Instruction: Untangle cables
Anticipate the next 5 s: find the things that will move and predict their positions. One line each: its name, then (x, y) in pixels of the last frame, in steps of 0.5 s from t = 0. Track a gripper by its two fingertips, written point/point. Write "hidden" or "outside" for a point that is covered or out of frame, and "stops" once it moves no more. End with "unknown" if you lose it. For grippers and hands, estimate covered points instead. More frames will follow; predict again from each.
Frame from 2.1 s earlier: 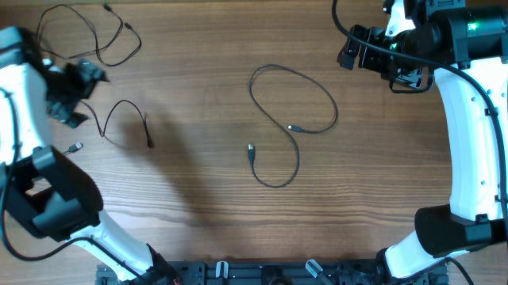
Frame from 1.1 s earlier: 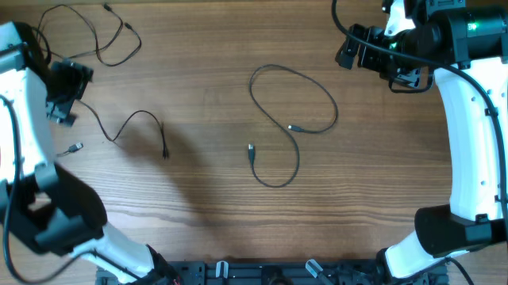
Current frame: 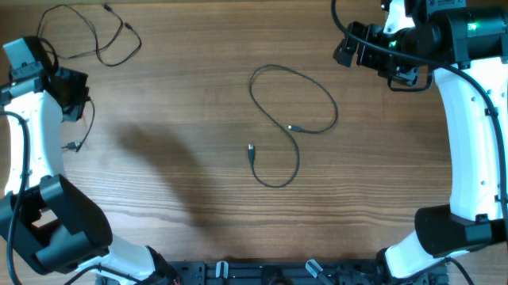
thin black cable: (73, 115) (74, 111) (70, 109) (64, 112) (61, 121) (58, 130) (60, 134) (60, 133) (61, 130) (62, 121) (62, 121)
robot's left gripper: (82, 96)/(82, 95) (74, 112)/(76, 106) (32, 79)/(51, 42) (18, 147)/(32, 111) (50, 133)/(50, 133) (22, 144)/(21, 141) (82, 129)/(85, 117) (62, 165)/(68, 132) (54, 149)/(54, 149) (86, 142)/(87, 107) (106, 125)/(120, 87)

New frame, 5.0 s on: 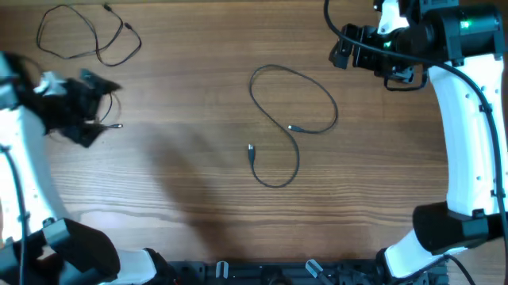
thin black cable: (62, 121) (62, 121) (62, 121) (62, 121) (62, 121) (62, 121) (62, 121) (62, 121) (62, 121) (62, 121) (63, 108)
thick black cable: (287, 125) (287, 125) (287, 125) (286, 125) (234, 76) (151, 99) (97, 137) (67, 160) stops
robot's left gripper: (106, 125)/(120, 87) (223, 115)/(257, 96) (253, 126)/(282, 114) (263, 117)/(266, 116) (226, 65)/(227, 65) (118, 74)/(118, 74) (26, 145)/(26, 145) outside (9, 170)/(15, 132) (67, 138)/(79, 110) (77, 116)/(82, 101)
robot's right gripper: (331, 57)/(375, 68) (332, 53)/(373, 64) (372, 48)/(413, 66) (373, 41)/(413, 59) stops

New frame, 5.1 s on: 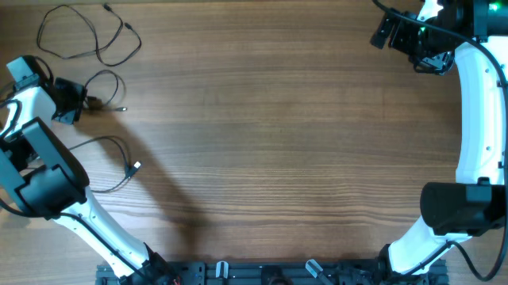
robot's left gripper: (81, 109)/(85, 96) (74, 95)/(87, 69) (98, 139)/(114, 106) (115, 160)/(120, 149) (91, 175)/(110, 142) (139, 137)/(179, 112) (161, 137)/(203, 120) stops
robot's right gripper: (372, 40)/(413, 58) (372, 40)/(413, 58) (372, 40)/(413, 58) (372, 40)/(413, 58) (372, 40)/(413, 58) (373, 21)/(413, 39) (365, 42)/(403, 63) (394, 152)/(450, 159) (404, 174)/(457, 188) (371, 148)/(421, 142) (352, 152)/(397, 138)

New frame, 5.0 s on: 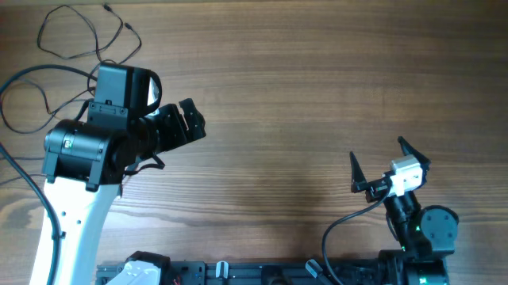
robot's left gripper: (161, 137)/(203, 121) (161, 137)/(203, 121) (161, 137)/(203, 121) (161, 137)/(203, 121) (162, 141)/(204, 125) (145, 178)/(186, 175) (152, 163)/(193, 171) (148, 147)/(190, 155) (141, 150)/(182, 153) (128, 152)/(171, 151) (127, 152)/(171, 151)
robot's right gripper: (352, 152)/(397, 138) (359, 149)/(404, 141) (368, 145)/(414, 142) stops

